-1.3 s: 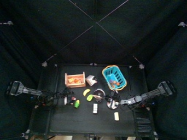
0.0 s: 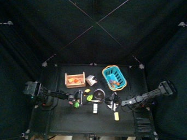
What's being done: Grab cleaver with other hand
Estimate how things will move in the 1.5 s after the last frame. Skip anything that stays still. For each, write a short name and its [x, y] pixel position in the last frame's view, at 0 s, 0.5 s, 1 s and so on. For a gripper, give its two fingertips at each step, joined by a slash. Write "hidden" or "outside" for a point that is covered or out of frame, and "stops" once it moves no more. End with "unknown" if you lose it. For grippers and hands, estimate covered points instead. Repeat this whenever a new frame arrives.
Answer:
left gripper: [89, 102]/[89, 95] [92, 102]/[92, 98] [93, 101]/[93, 101] [93, 101]/[93, 101]

